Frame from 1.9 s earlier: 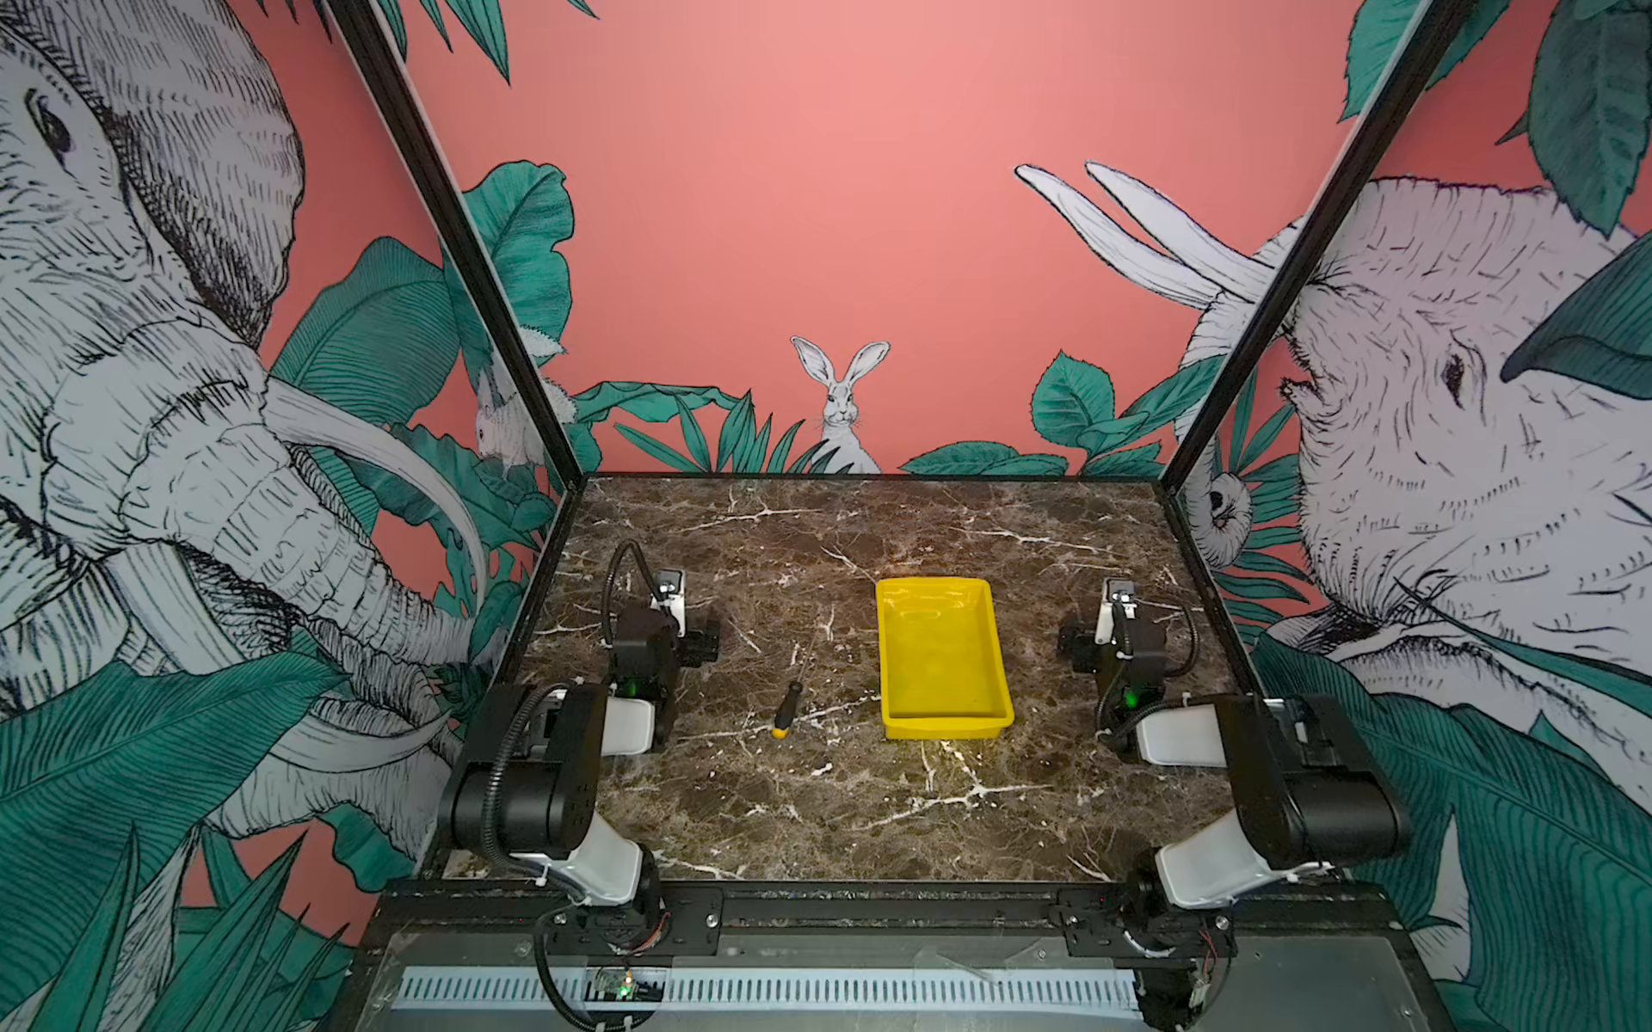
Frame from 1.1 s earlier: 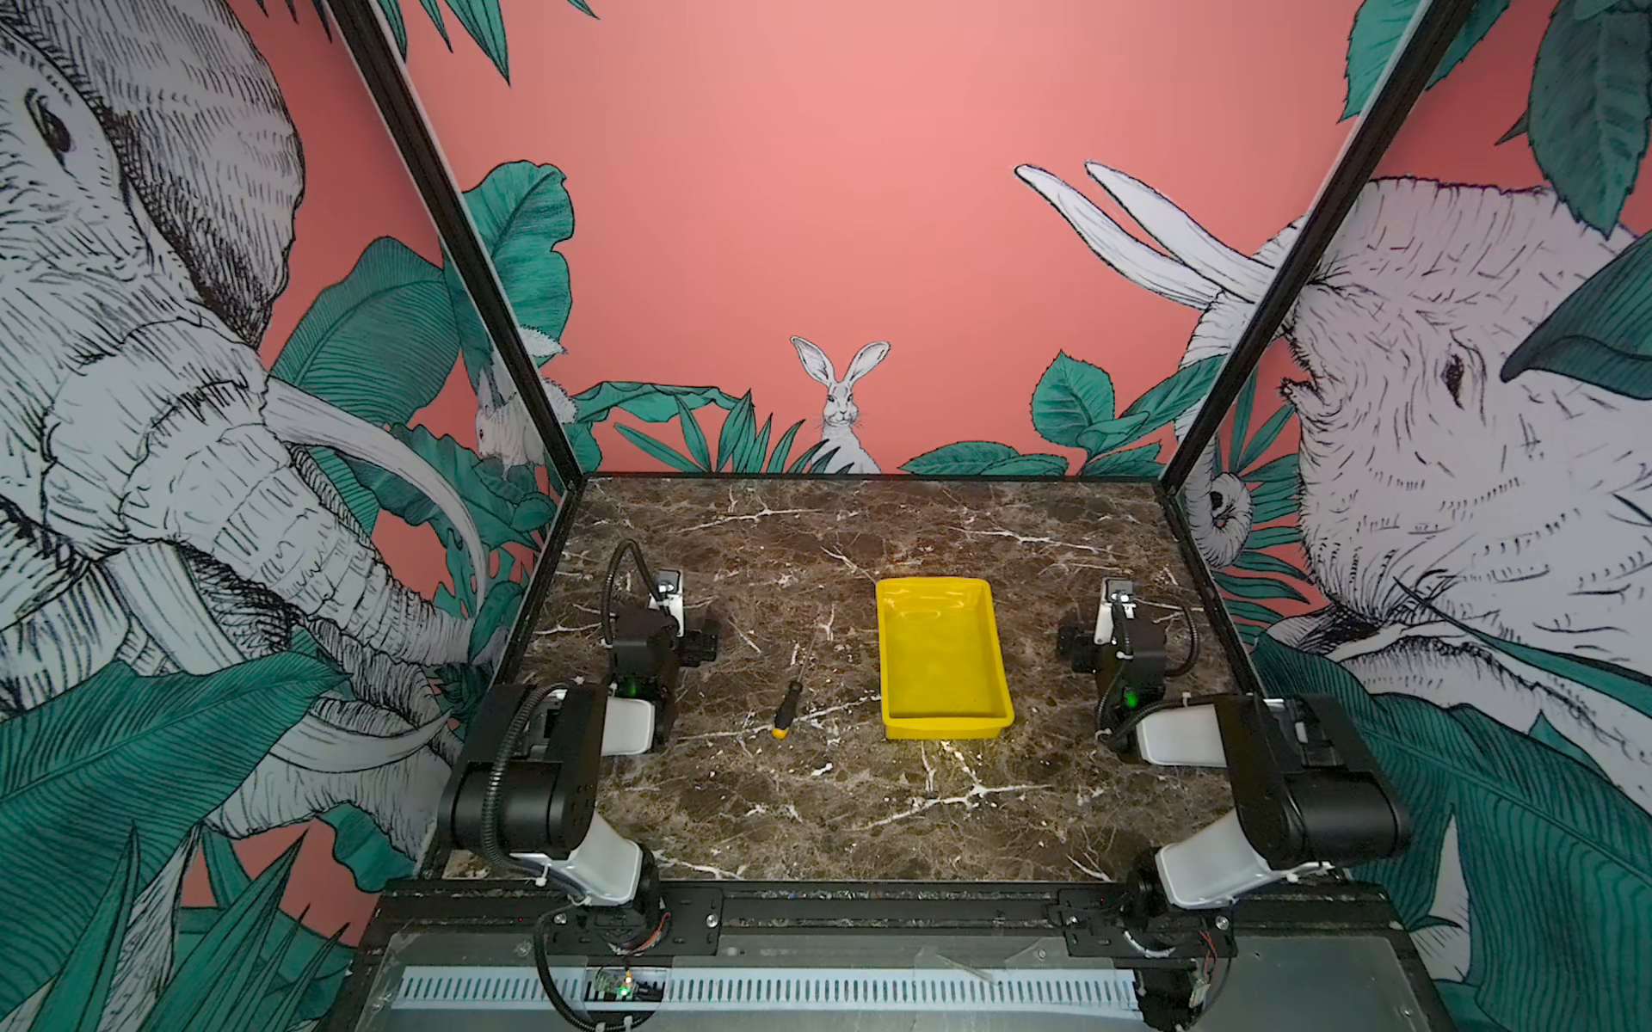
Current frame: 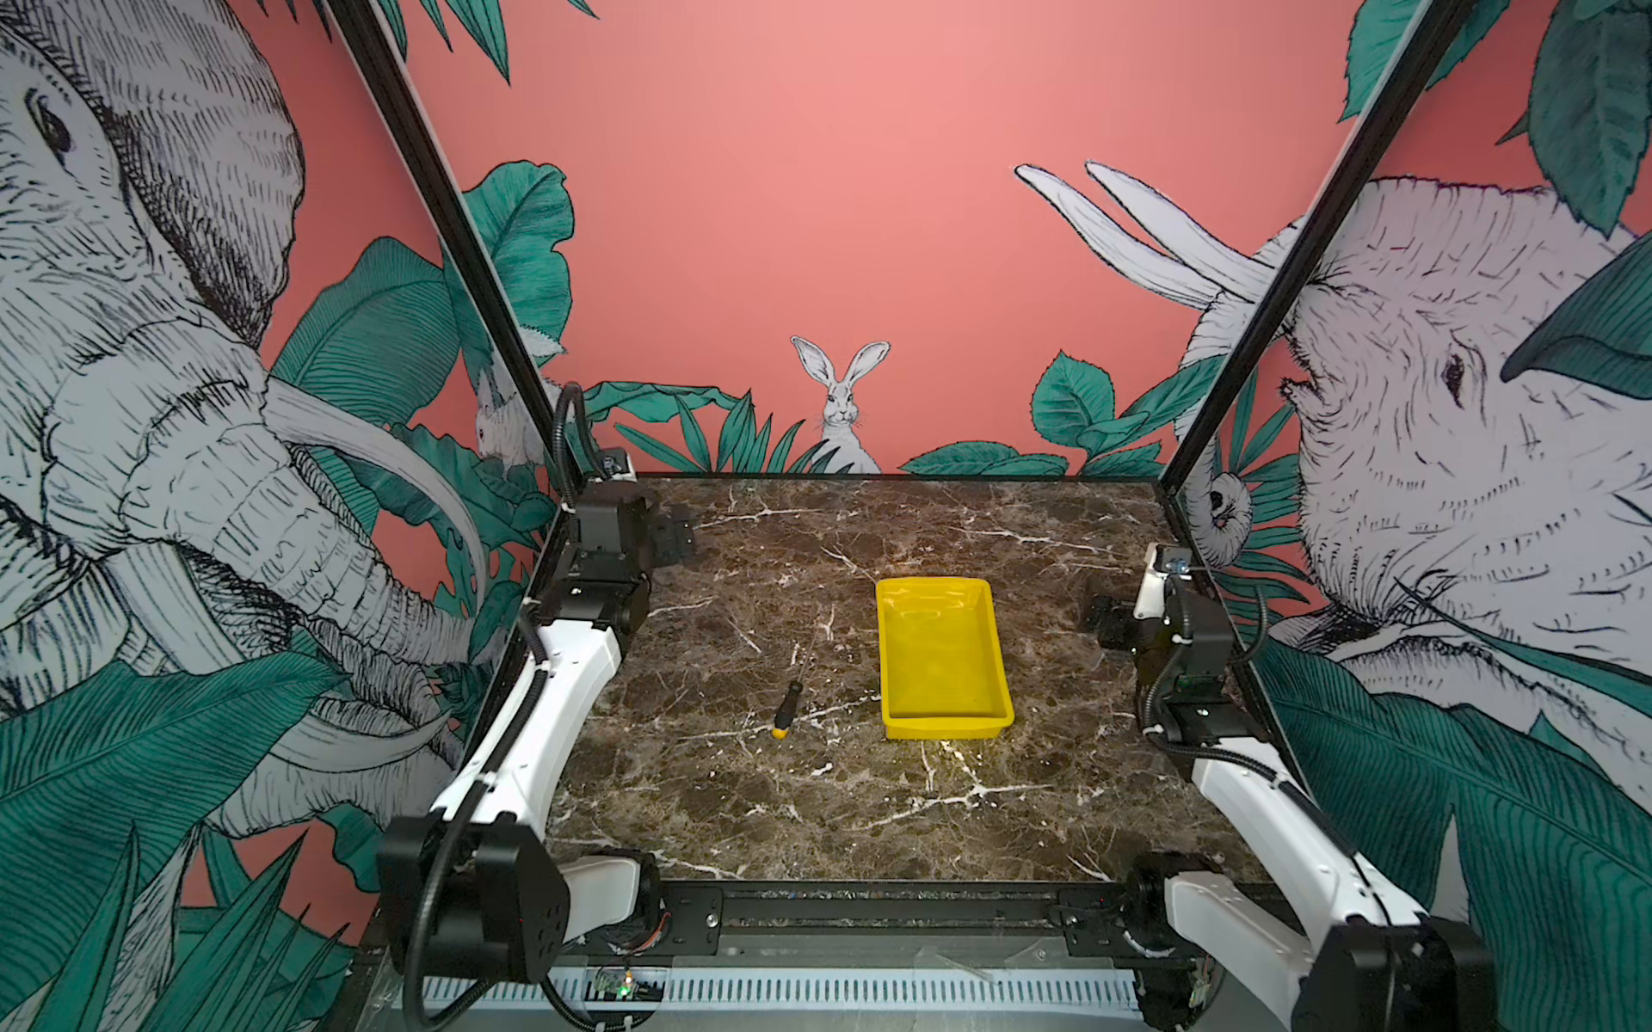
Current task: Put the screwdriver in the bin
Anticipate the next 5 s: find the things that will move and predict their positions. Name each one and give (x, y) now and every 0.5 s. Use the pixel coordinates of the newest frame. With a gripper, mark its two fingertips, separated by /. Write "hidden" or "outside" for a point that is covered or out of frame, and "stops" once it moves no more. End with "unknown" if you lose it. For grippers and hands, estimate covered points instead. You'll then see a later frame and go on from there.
black and yellow screwdriver: (790, 697) (790, 697) (790, 697) (790, 697) (790, 697) (790, 697) (790, 695) (797, 673) hidden hidden (929, 668)
left gripper: (596, 516)/(684, 516) (713, 615)/(736, 644) (794, 677)/(782, 721) (809, 684)/(796, 722) (812, 686)/(801, 722) (813, 686)/(803, 722) (805, 694)/(797, 717) (808, 676)/(801, 694) (884, 644)/(877, 664) (933, 663)/(925, 684) (941, 670)/(934, 691)
right gripper: (1089, 601)/(1172, 596) (1061, 652)/(1073, 630) (1036, 684)/(1011, 653) (1033, 682)/(1005, 653) (1037, 683)/(1011, 655) (1043, 695)/(1018, 667) (1051, 714)/(1023, 686) (1055, 731)/(1025, 701) (1056, 739)/(1027, 708) stops

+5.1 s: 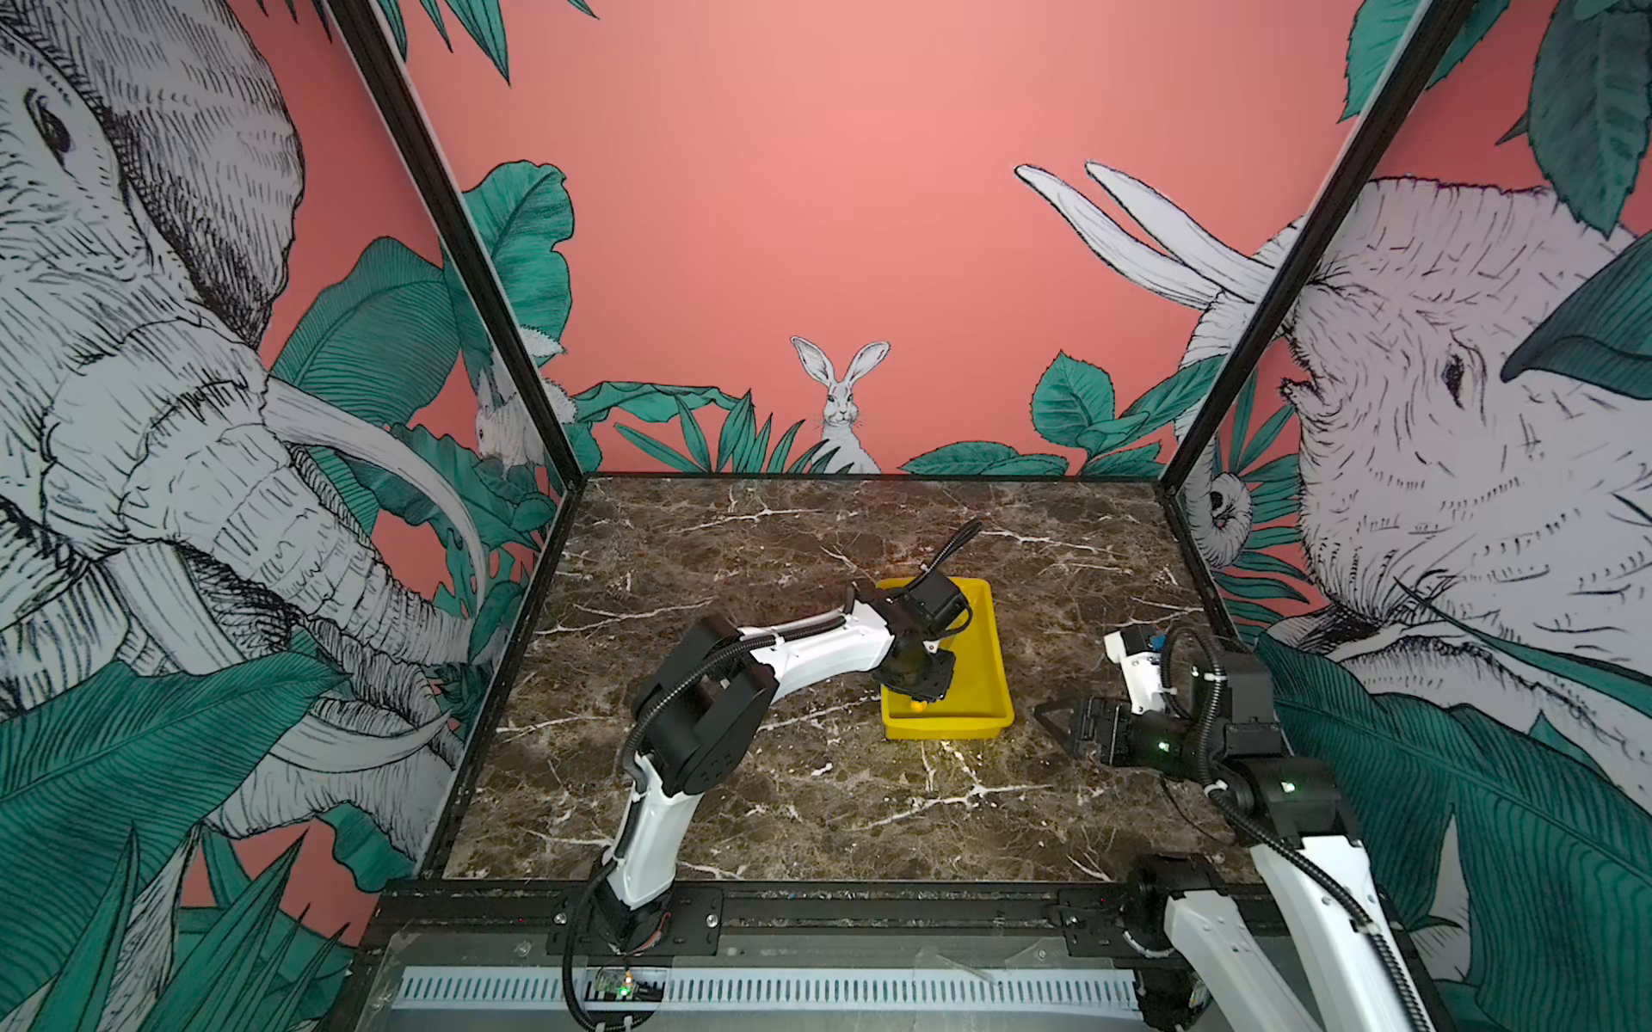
yellow plastic bin: (942, 655) (942, 655) (942, 655) (942, 655) (942, 655) (930, 657) (907, 660) (894, 663) stops
left gripper: (942, 671)/(934, 691) (963, 655)/(953, 691) (963, 620)/(949, 667) (870, 614)/(858, 664) (826, 641)/(820, 688) (834, 651)/(829, 696) (839, 651)/(836, 694) (832, 641)/(832, 685) (816, 629)/(813, 673) (778, 616)/(775, 661) (743, 596)/(743, 645)
right gripper: (1064, 748)/(1035, 712) (1066, 748)/(1035, 712) (1077, 732)/(1059, 688) (1072, 692)/(1067, 644) (1020, 674)/(1017, 632) (993, 675)/(990, 632) (971, 669)/(964, 628) (961, 686)/(954, 645) (962, 698)/(955, 654) (963, 703)/(955, 659) (981, 689)/(978, 642)

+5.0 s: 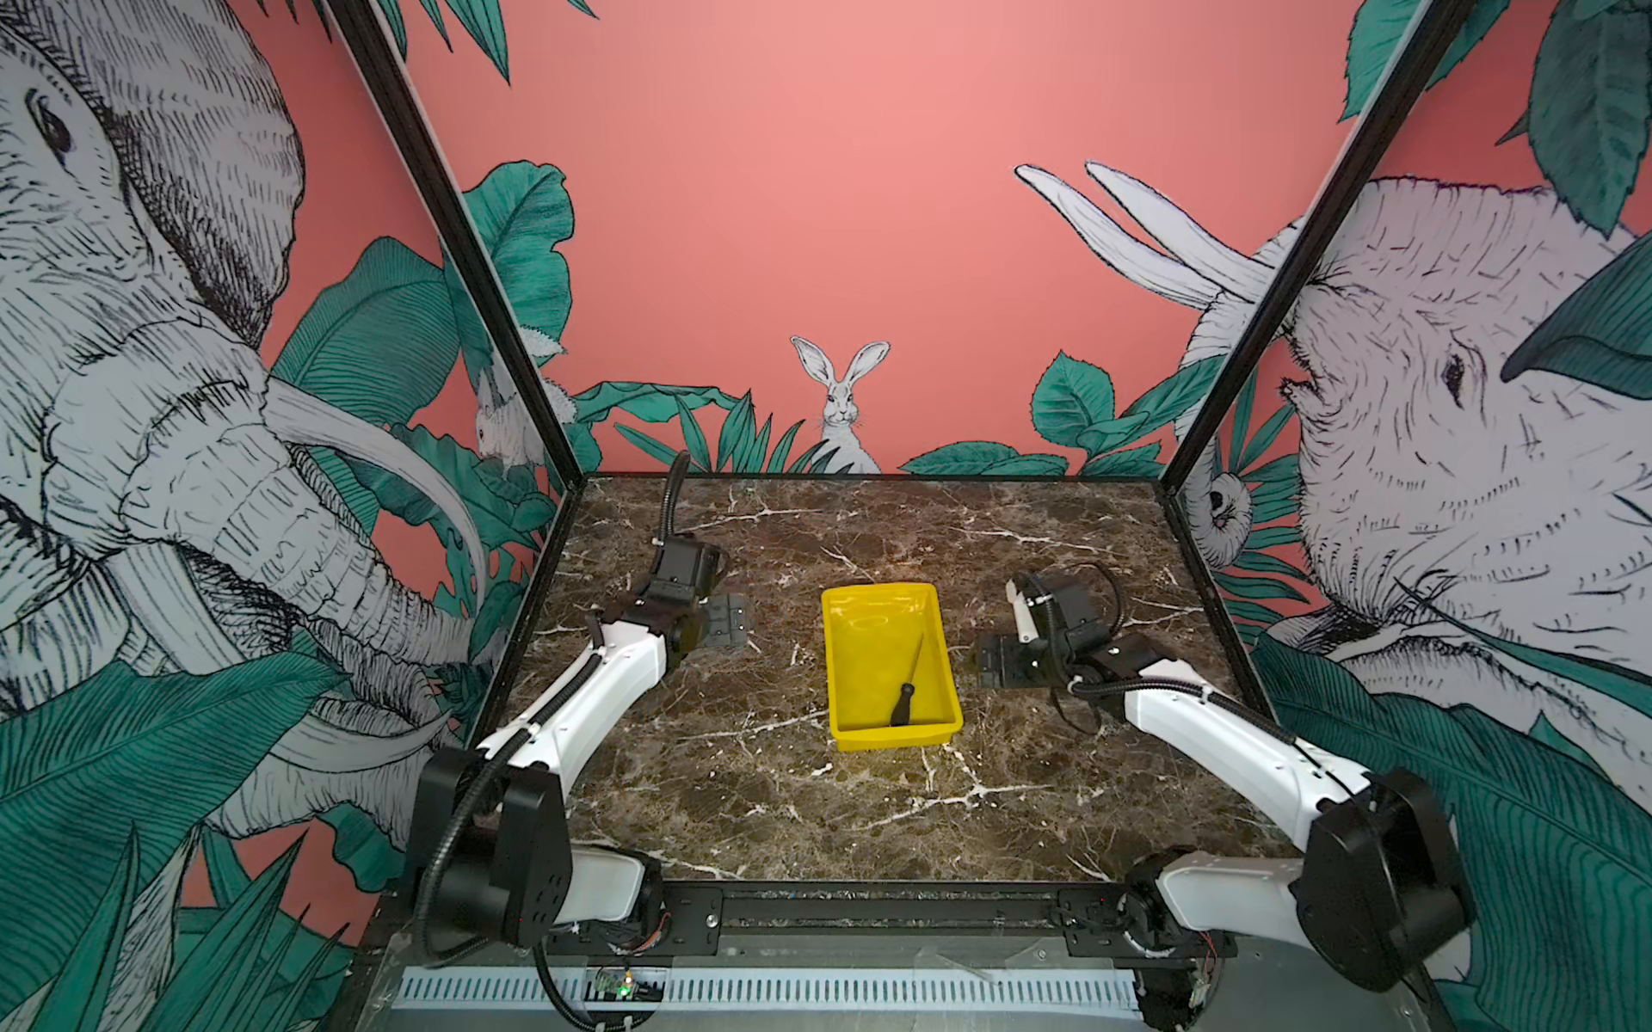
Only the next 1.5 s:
left gripper: (743, 596)/(743, 645) (607, 614)/(697, 609) stops
right gripper: (981, 689)/(978, 642) (1043, 630)/(1058, 591) (1043, 635)/(1112, 619) (1064, 630)/(1146, 624)

